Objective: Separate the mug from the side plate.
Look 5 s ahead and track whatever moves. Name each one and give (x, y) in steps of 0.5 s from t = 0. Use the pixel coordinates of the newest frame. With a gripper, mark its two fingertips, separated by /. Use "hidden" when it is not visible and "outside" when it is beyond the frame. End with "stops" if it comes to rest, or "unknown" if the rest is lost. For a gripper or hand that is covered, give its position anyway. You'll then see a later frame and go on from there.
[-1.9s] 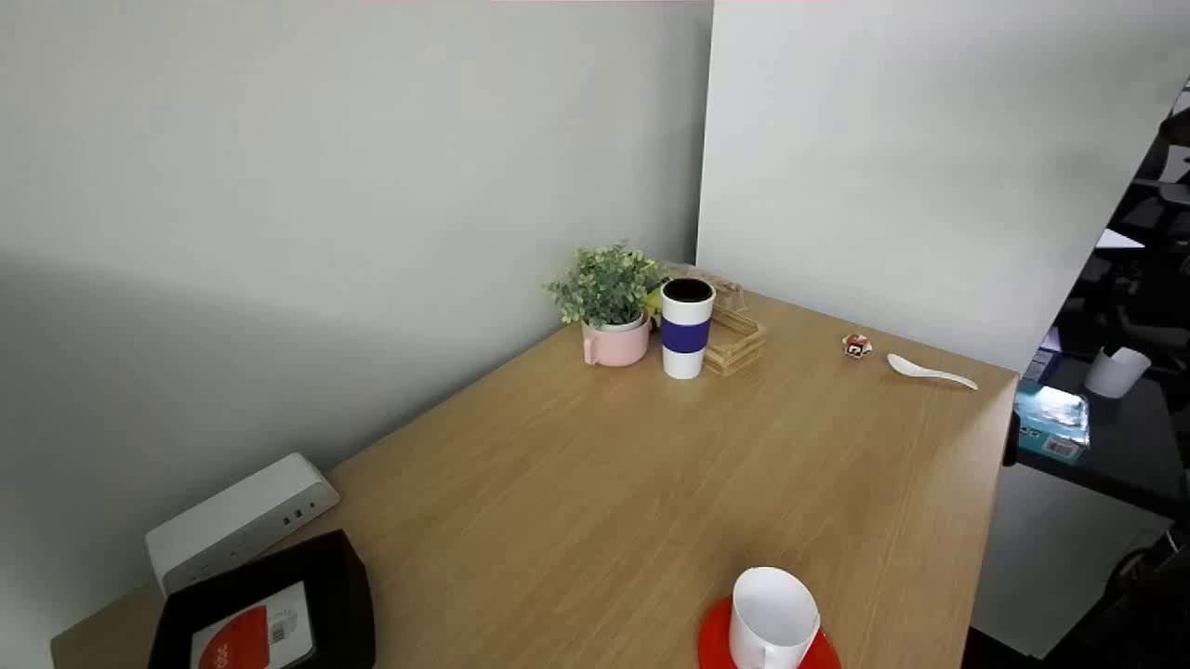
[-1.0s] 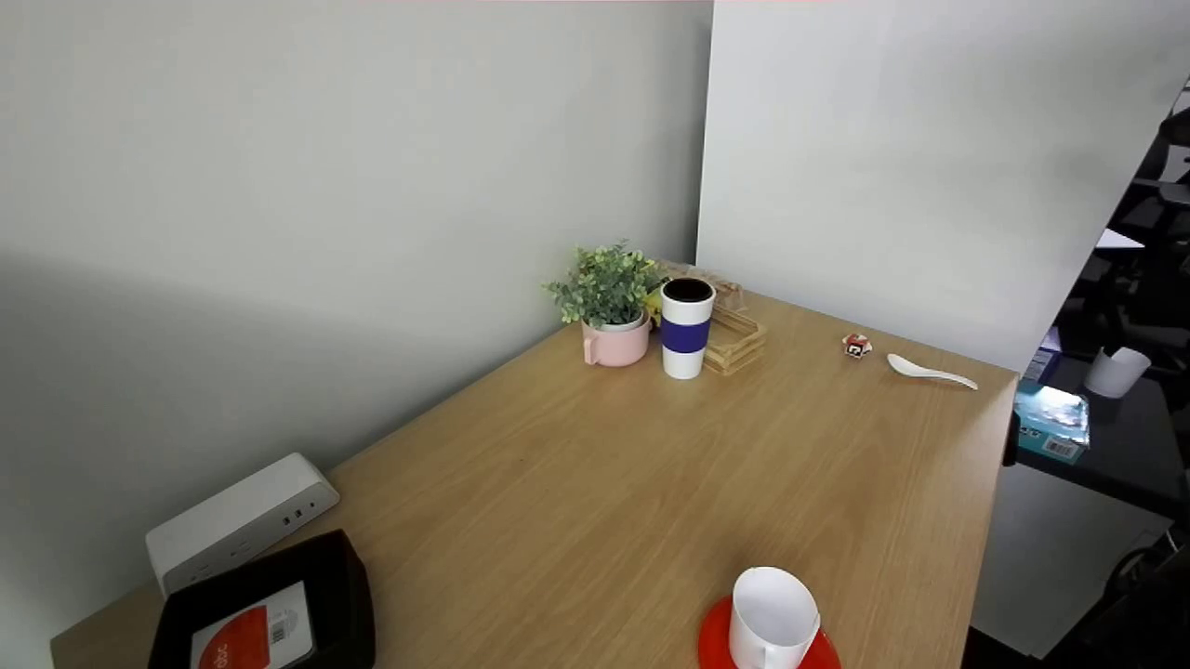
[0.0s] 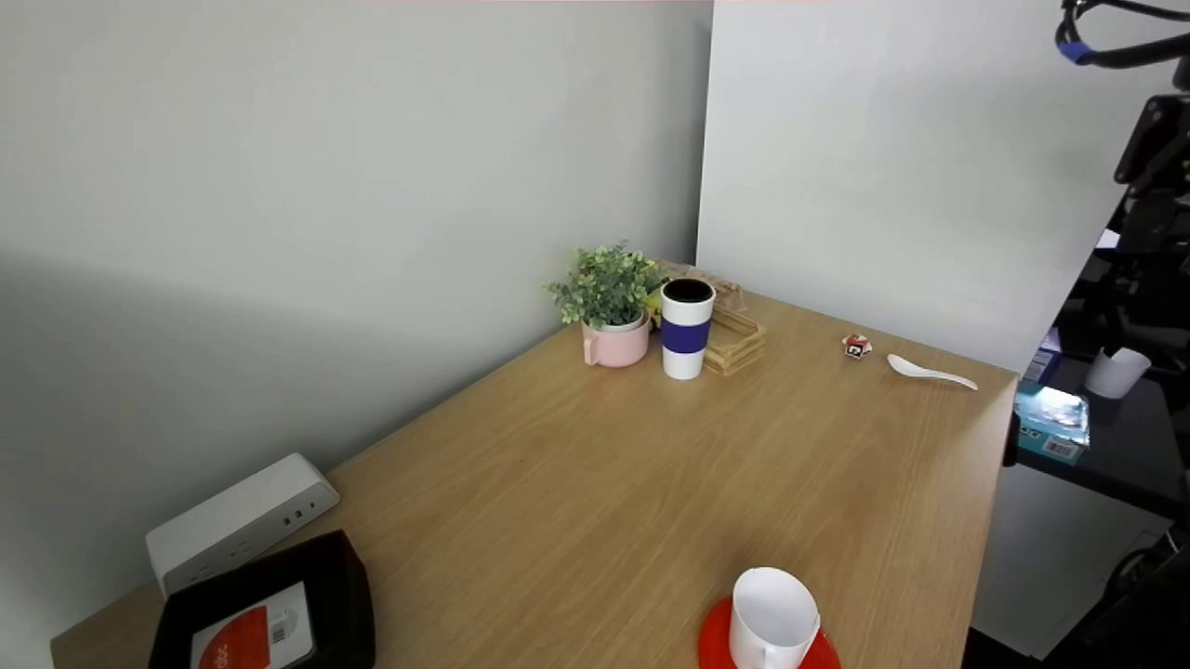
gripper: (1133, 249)/outside (1113, 253)/outside (1048, 243)/(1122, 296) (942, 234)/(1011, 283) (844, 274)/(913, 316) (823, 291)/(890, 329) (821, 295)/(888, 333) (795, 347)/(861, 388) (757, 426)/(818, 476) (750, 457)/(807, 508) (721, 433)/(773, 486)

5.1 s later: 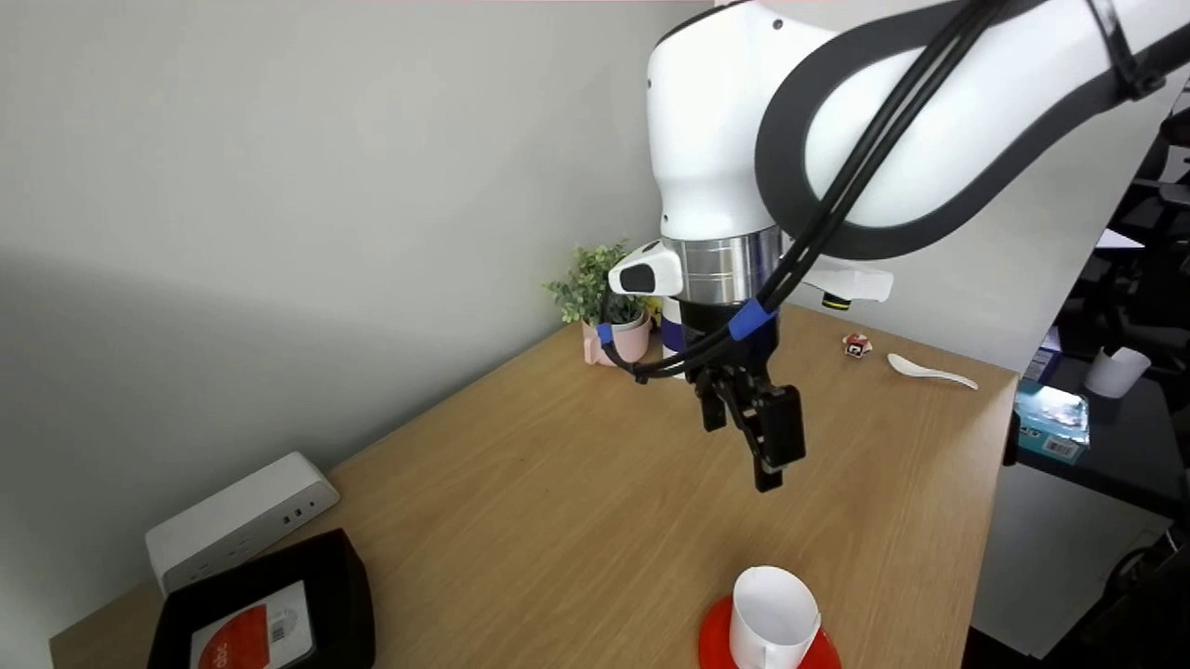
gripper: (715, 430)/(766, 483) (685, 458)/(734, 517) (684, 496)/(733, 560) (685, 497)/(734, 561) (692, 513)/(741, 577) (700, 533)/(749, 600) (718, 543)/(764, 612) (734, 549)/(778, 620) (740, 546)/(777, 604) (752, 568)/(765, 589) (759, 591)/(760, 592)

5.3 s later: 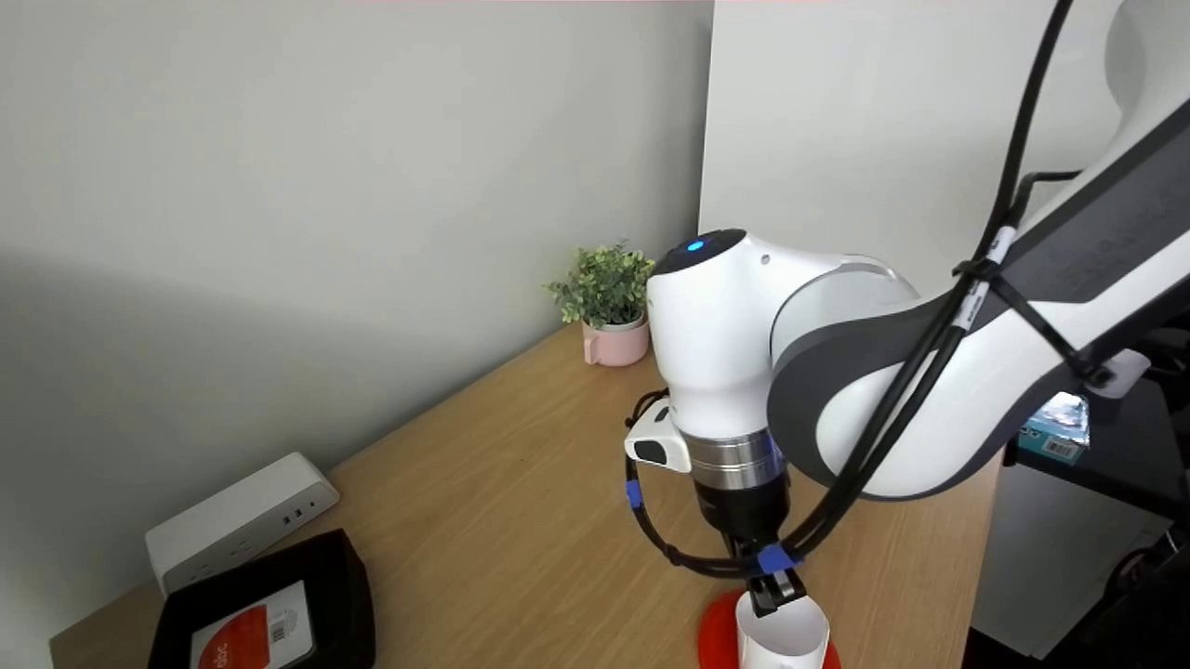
white mug: (783, 643) (785, 625) (784, 596) (768, 495) (758, 458) (750, 478) (739, 492) (730, 500) stops
gripper: (761, 607)/(762, 608) (764, 611)/(764, 613) (766, 550)/(766, 551) (753, 441)/(754, 442) (763, 415)/(764, 416) (750, 450)/(750, 451) (744, 461)/(744, 462) (732, 460)/(732, 481) (723, 453)/(724, 511) (747, 439)/(748, 512) (755, 440)/(758, 515)

